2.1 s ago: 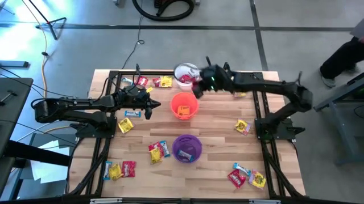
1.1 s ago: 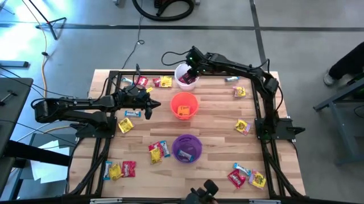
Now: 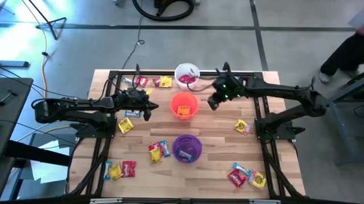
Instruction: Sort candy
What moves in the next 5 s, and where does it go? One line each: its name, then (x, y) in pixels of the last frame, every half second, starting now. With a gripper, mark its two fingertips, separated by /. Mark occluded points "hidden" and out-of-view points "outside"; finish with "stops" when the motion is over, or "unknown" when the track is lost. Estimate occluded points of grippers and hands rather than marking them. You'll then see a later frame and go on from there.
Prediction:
blue wrapped candy bar: hidden (231, 79) hidden (231, 79) (230, 78) (226, 75) (217, 83) (213, 89) (213, 89) (213, 89) (211, 87)
robot's right gripper: (209, 98)/(209, 98) (224, 106)/(224, 106) (232, 82)/(237, 82) (229, 76)/(233, 80) (230, 78)/(232, 80) (228, 75)/(228, 75) (219, 73)/(219, 73) (216, 85)/(218, 85) (212, 89)/(218, 88) (211, 91)/(215, 91) (212, 91)/(212, 91)

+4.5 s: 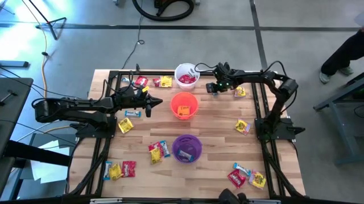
blue wrapped candy bar: (213, 89) (211, 87) (209, 85) (201, 111) (193, 137) (185, 145) (185, 144) (188, 150) stops
robot's right gripper: (211, 91)/(215, 91) (212, 91)/(212, 91) (210, 90)/(210, 90) (202, 116)/(202, 116) (195, 150)/(195, 150) (186, 148)/(186, 148) (187, 146)/(189, 145) (190, 145)/(193, 142) (214, 159)/(215, 158) (236, 176)/(239, 173) (253, 178)/(257, 172)

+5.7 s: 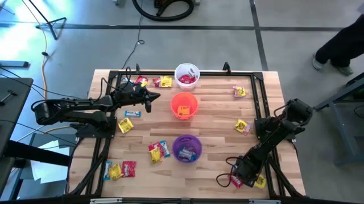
yellow candy packet: (258, 180) (258, 179) (227, 146) (197, 113) (185, 101) (185, 103) (185, 105) stops
robot's left gripper: (160, 95)/(160, 95) (161, 95)/(161, 95) (161, 95)/(161, 95) (161, 95)/(161, 95) (161, 96)/(161, 96) (161, 96)/(161, 96) (160, 95)/(160, 95) (154, 83)/(154, 83) (145, 87)/(145, 87) (137, 83)/(143, 86) (139, 81)/(144, 85)
robot's right gripper: (254, 179)/(257, 174) (253, 177)/(253, 177) (225, 131)/(225, 130) (192, 97)/(192, 97) (183, 98)/(183, 98) (183, 99)/(184, 98) (182, 99)/(185, 96) (190, 89)/(190, 89) (196, 94)/(196, 94) (208, 88)/(208, 88) (210, 86)/(210, 86)

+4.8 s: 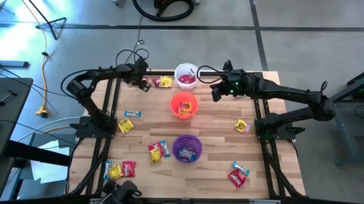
red candy packet: (142, 81) (145, 82) (149, 84) (148, 85) (146, 88) (147, 89) (147, 89) (154, 81) (170, 67) (182, 70) (188, 74)
robot's left gripper: (137, 81)/(143, 85) (141, 81)/(145, 85) (144, 84)/(144, 84) (147, 76)/(147, 76) (147, 77)/(149, 79) (144, 82)/(150, 84) (145, 86)/(149, 88) (151, 82)/(151, 82) (173, 58)/(173, 58) (186, 64)/(186, 64) (187, 67)/(188, 68)

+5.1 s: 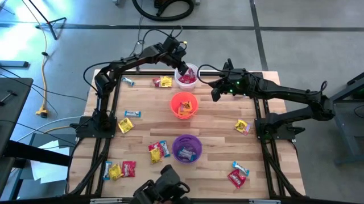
blue wrapped candy bar: (128, 81) (128, 81) (128, 81) (128, 81) (128, 81) (128, 81) (131, 80) (144, 79) (164, 96) (180, 117) (182, 142)
robot's left gripper: (186, 66)/(188, 68) (173, 61)/(173, 62) (131, 79)/(133, 79) (132, 76)/(136, 72) (129, 82)/(134, 79) (129, 85)/(134, 83) (130, 83)/(133, 82) (140, 82)/(140, 82) (158, 88)/(158, 88) (178, 126)/(178, 126) (177, 149)/(177, 149)

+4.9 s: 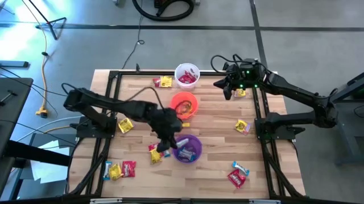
blue wrapped candy bar: (181, 143) (184, 141) (184, 145) (184, 151) stops
yellow candy packet: (239, 91) (239, 91) (239, 91) (239, 91) (239, 91) (231, 93) (209, 98) (190, 103) (183, 105) stops
robot's left gripper: (177, 147)/(177, 147) (180, 145)/(180, 145) (180, 143)/(180, 146) (178, 121)/(178, 122) (175, 106)/(175, 106) (159, 100)/(159, 100) (151, 101)/(151, 101) (150, 101)/(150, 101) (149, 104)/(149, 104) (145, 111)/(145, 111) (142, 112)/(144, 115)
robot's right gripper: (214, 84)/(214, 84) (213, 85)/(213, 85) (213, 85)/(213, 85) (228, 89)/(228, 89) (232, 90)/(237, 89) (235, 92)/(237, 91) (214, 93)/(214, 92) (190, 98)/(190, 98) (176, 104)/(176, 104) (173, 103)/(176, 100) (180, 94)/(182, 89)

